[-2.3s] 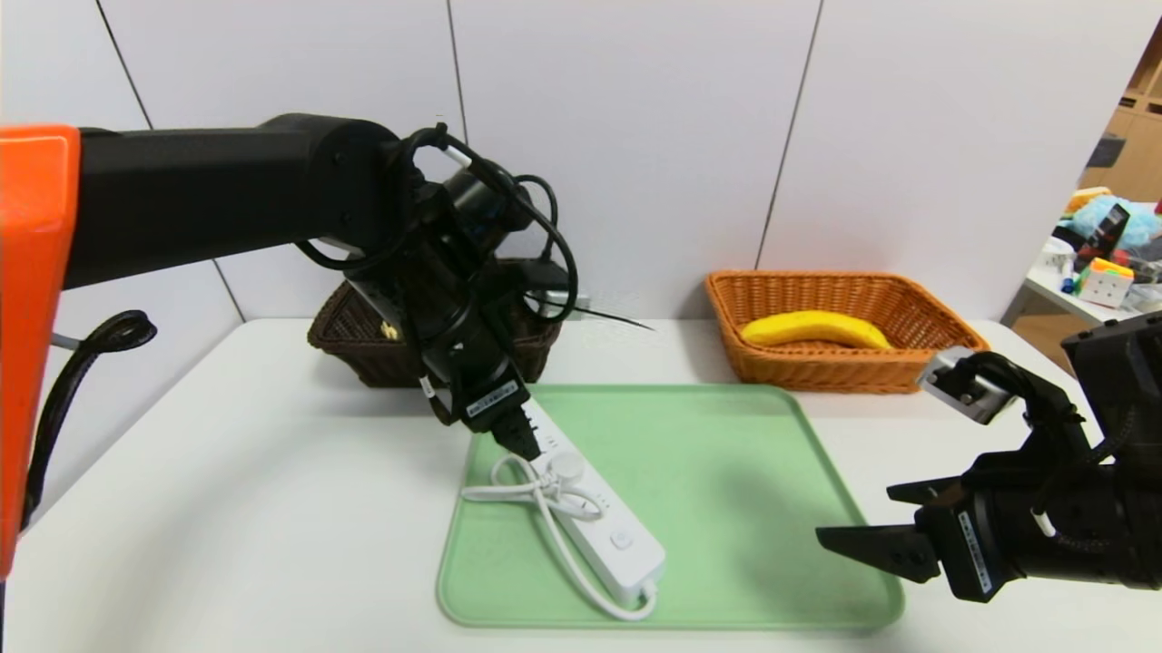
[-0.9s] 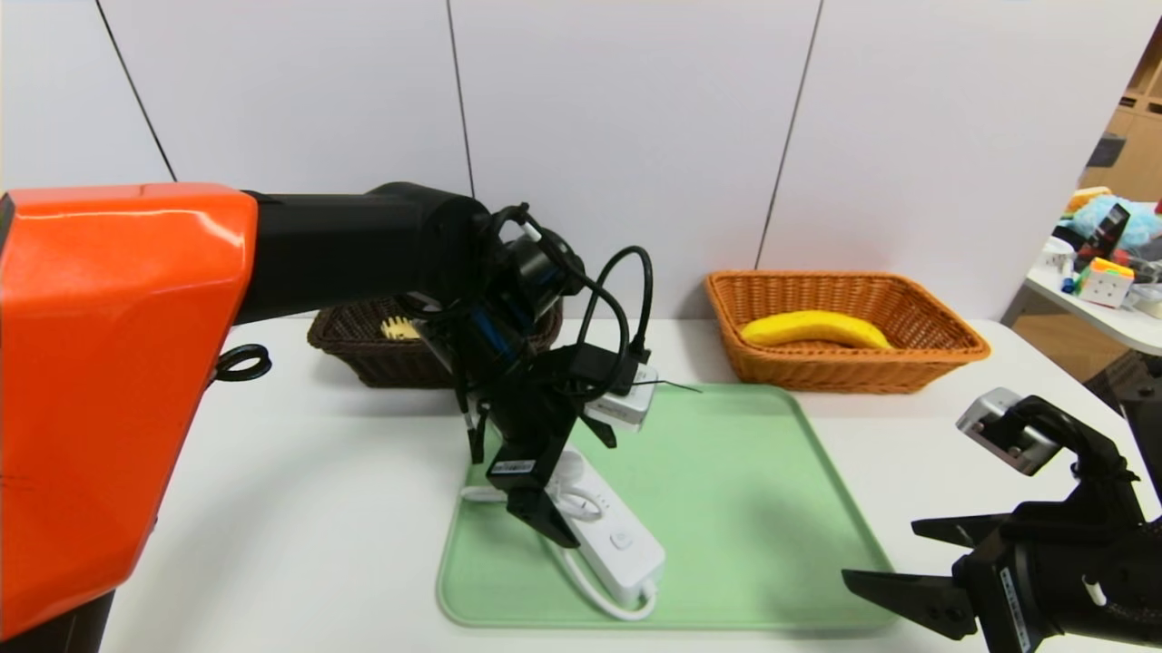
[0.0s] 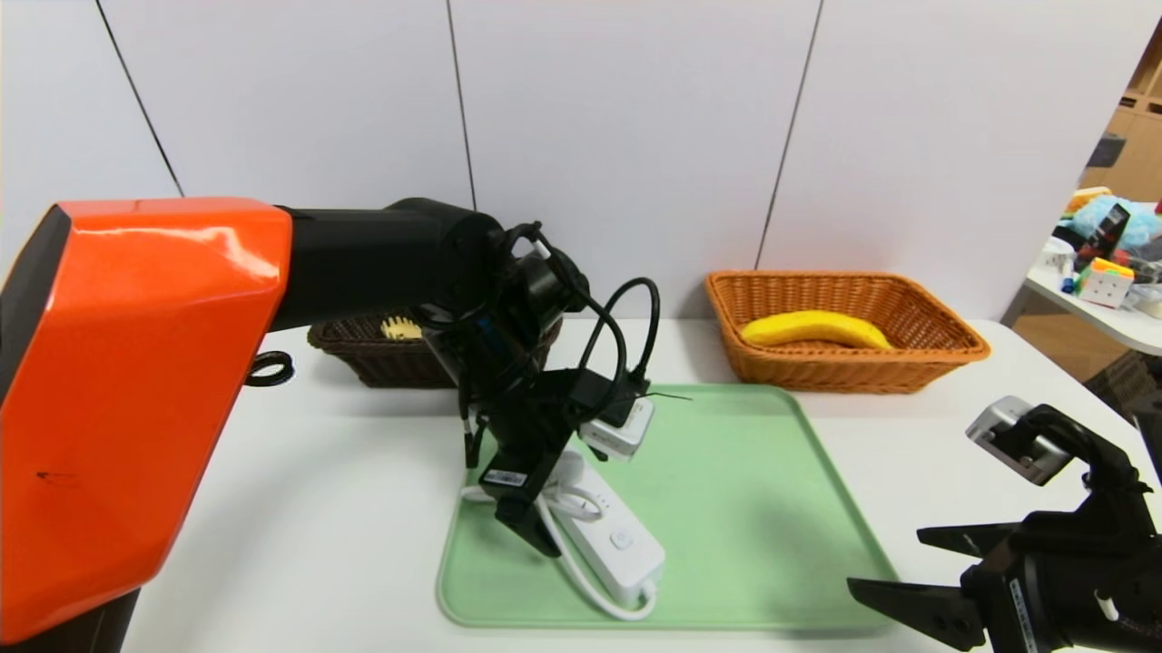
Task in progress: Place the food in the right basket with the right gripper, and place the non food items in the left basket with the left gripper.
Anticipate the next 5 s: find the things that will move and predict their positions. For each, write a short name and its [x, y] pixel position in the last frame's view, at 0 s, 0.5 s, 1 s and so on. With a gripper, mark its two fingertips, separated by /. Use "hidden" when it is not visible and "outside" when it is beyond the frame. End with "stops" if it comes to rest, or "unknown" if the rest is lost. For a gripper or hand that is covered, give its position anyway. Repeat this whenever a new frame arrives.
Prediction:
robot's left gripper: [608, 454]/[568, 548] [603, 458]/[563, 549] [603, 464]/[564, 553] [600, 465]/[566, 554] [598, 465]/[566, 554] [600, 462]/[571, 551] [599, 471]/[581, 528] [599, 472]/[584, 521] [596, 467]/[583, 515] [596, 464]/[584, 510] [596, 456]/[583, 502]

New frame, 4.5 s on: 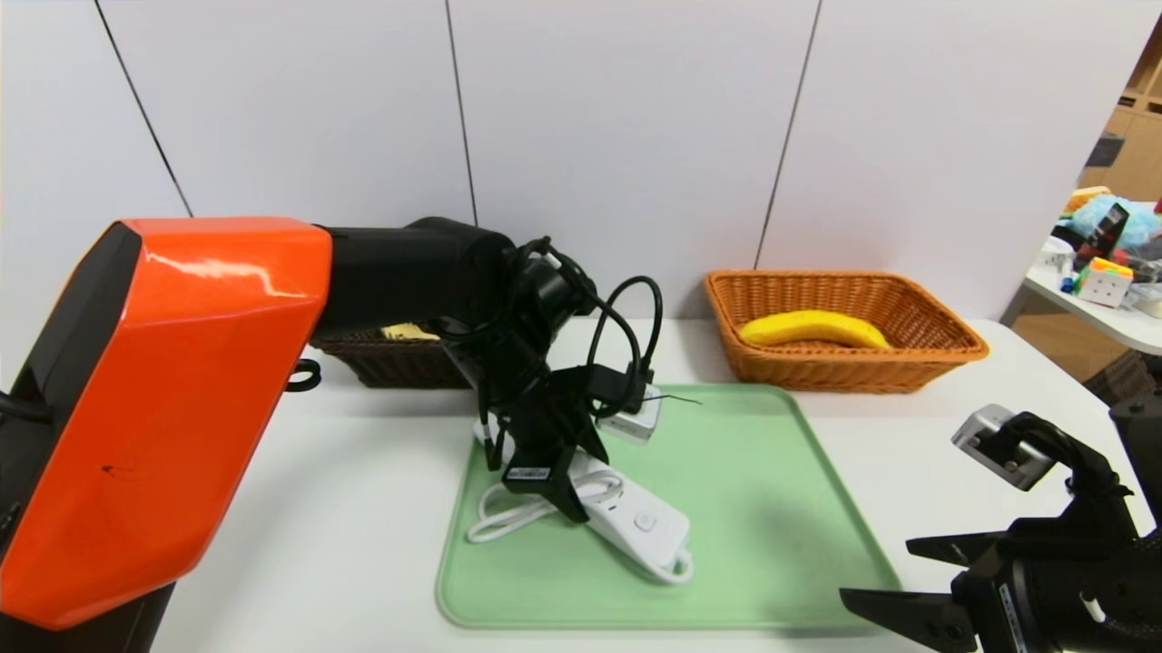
white power strip: [585, 492] [587, 483] [588, 468] [583, 445] [587, 439] [605, 455] stops
robot's left gripper: [596, 464]/[584, 510] [596, 457]/[584, 503] [592, 436]/[582, 481] [589, 412]/[581, 458] [589, 385]/[585, 431] [591, 372]/[591, 374] [592, 368]/[592, 370] [605, 385]/[606, 391] [601, 371]/[611, 428] [577, 386]/[595, 460] [576, 397]/[597, 475]

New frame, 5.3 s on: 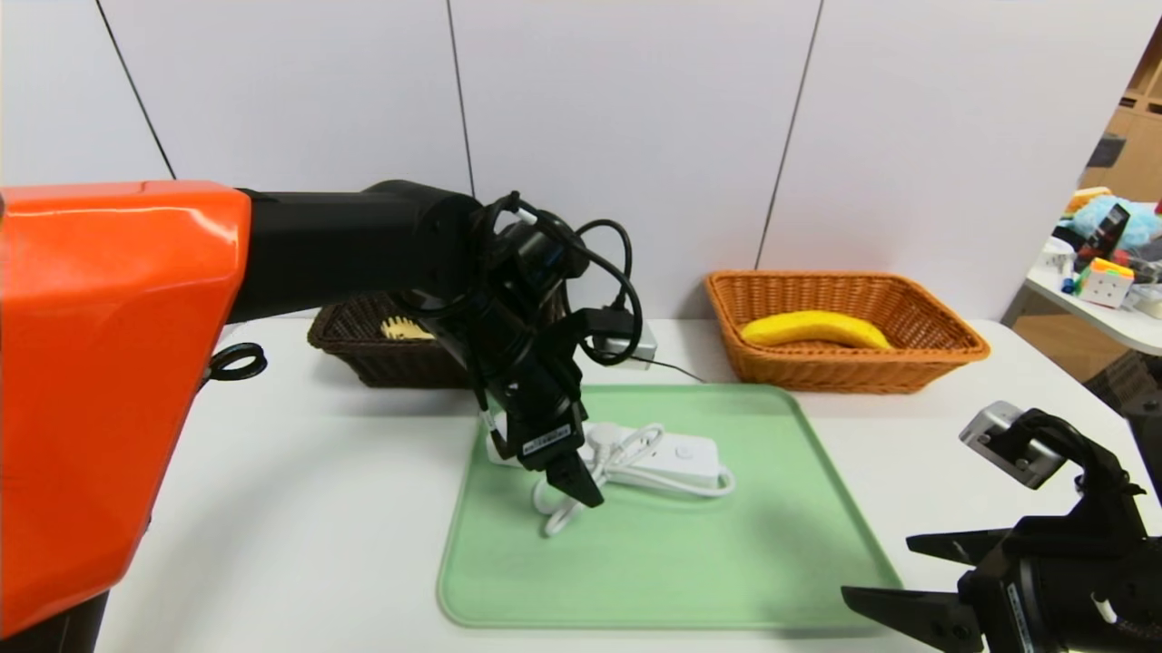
robot's left gripper: [587, 410]/[608, 492] [597, 406]/[616, 489] [589, 402]/[603, 485] [587, 405]/[600, 487] [586, 403]/[600, 485] [586, 404]/[600, 484] [585, 394]/[600, 476] [563, 371]/[579, 452] [563, 389]/[578, 468] [572, 394]/[586, 471] [576, 399]/[590, 476]

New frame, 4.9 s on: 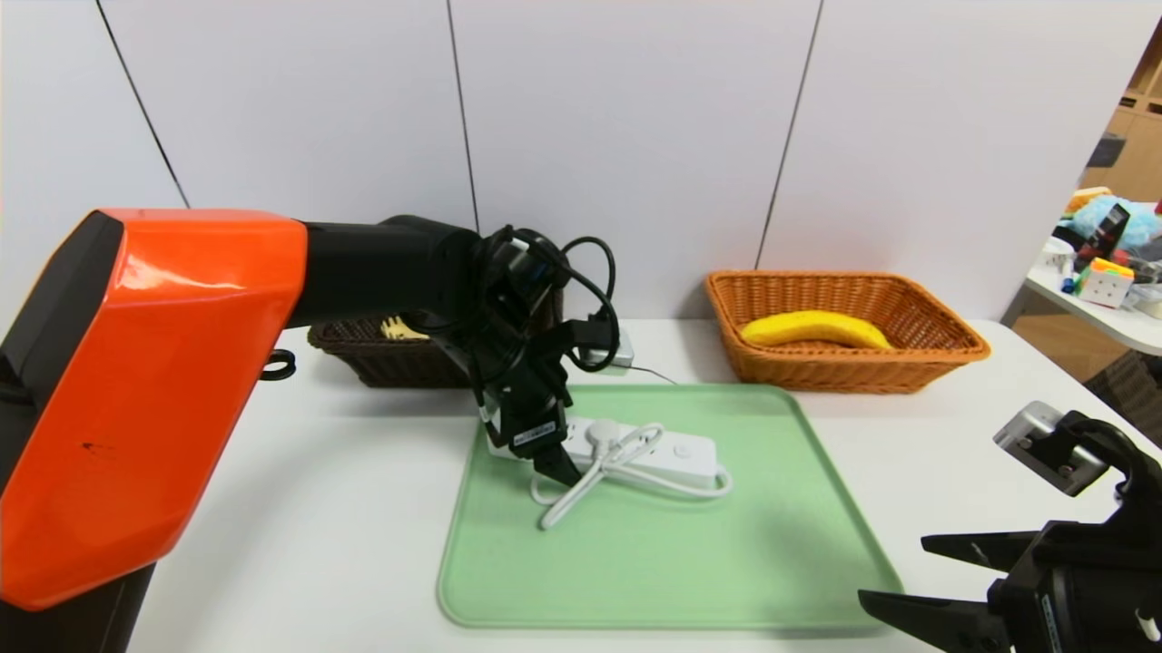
white power strip: [605, 452] [617, 446] [619, 446] [619, 446] [619, 446] [620, 447] [620, 448] [621, 448] [621, 446] [620, 436] [616, 409]
robot's left gripper: [574, 398]/[588, 475] [594, 394]/[606, 470] [597, 396]/[609, 472] [593, 392]/[602, 468] [597, 397]/[606, 473] [602, 398]/[612, 474] [600, 404]/[621, 476] [599, 410]/[620, 482] [604, 423]/[616, 464] [605, 423]/[616, 460] [604, 409]/[615, 446]

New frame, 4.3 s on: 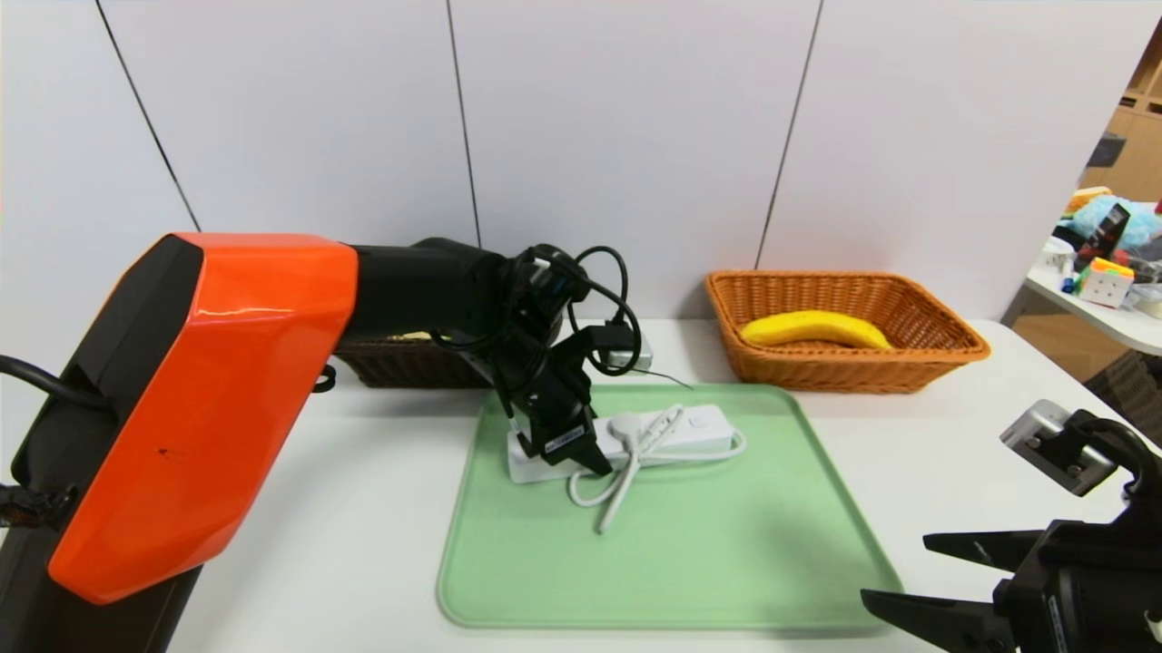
white power strip: [621, 444] [617, 418] [613, 391] [581, 342] [495, 286] [434, 280] [426, 290] [438, 274] [455, 253] [451, 265] [447, 276]
robot's left gripper: [605, 425]/[616, 462] [605, 414]/[616, 451] [603, 392]/[615, 429] [567, 318]/[584, 354] [449, 248]/[468, 278] [402, 261]/[413, 292] [405, 276]/[412, 308] [421, 250]/[427, 285] [434, 229]/[440, 265] [437, 233]/[445, 267] [432, 259]/[440, 290]
robot's right gripper: [882, 582]/[951, 528] [882, 583]/[950, 528] [883, 583]/[951, 528] [884, 580]/[953, 525] [894, 590]/[962, 532] [911, 608]/[978, 545] [918, 610]/[984, 545] [913, 610]/[977, 544] [909, 612]/[972, 545] [907, 613]/[971, 546] [900, 608]/[964, 543]

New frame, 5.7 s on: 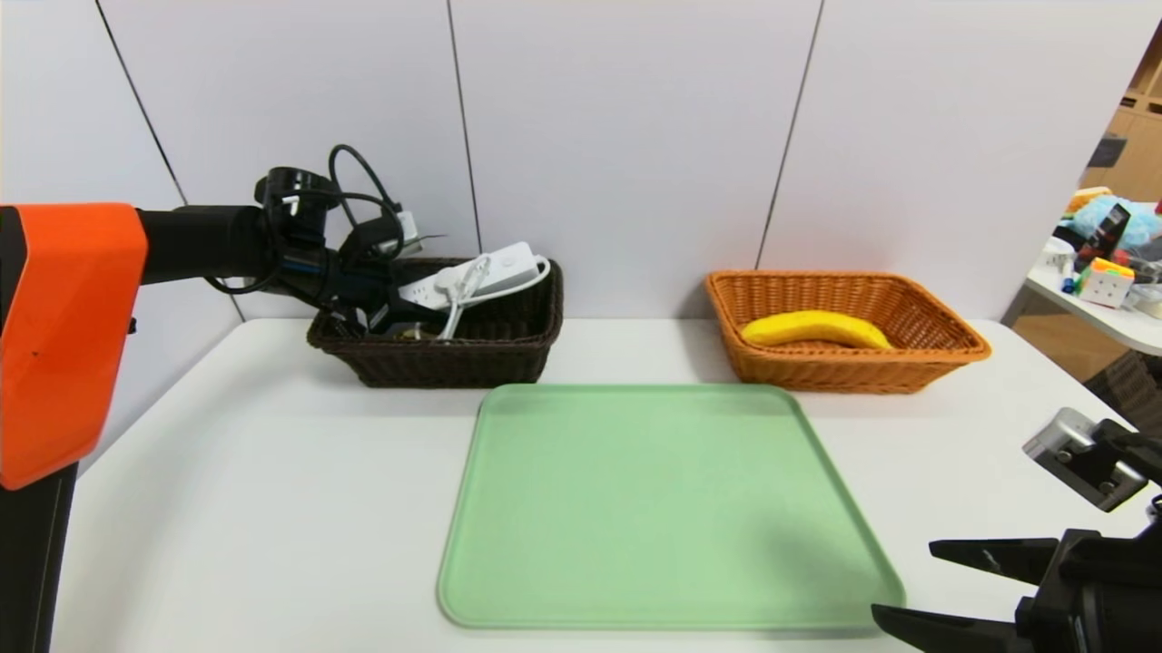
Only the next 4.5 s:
robot's left gripper: [433, 277]/[442, 305] [433, 278]/[442, 306] [433, 276]/[442, 305] [428, 263]/[445, 308] [412, 222]/[443, 265] [352, 227]/[408, 249] [232, 282]/[323, 284] [169, 332]/[275, 325] [103, 405]/[221, 405] [11, 449]/[137, 478]
robot's right gripper: [893, 598]/[957, 535] [891, 596]/[955, 533] [891, 596]/[955, 533] [891, 596]/[955, 533] [891, 590]/[955, 528] [887, 550]/[952, 492] [889, 512]/[955, 458] [912, 480]/[978, 424] [1019, 520]/[1093, 449] outside

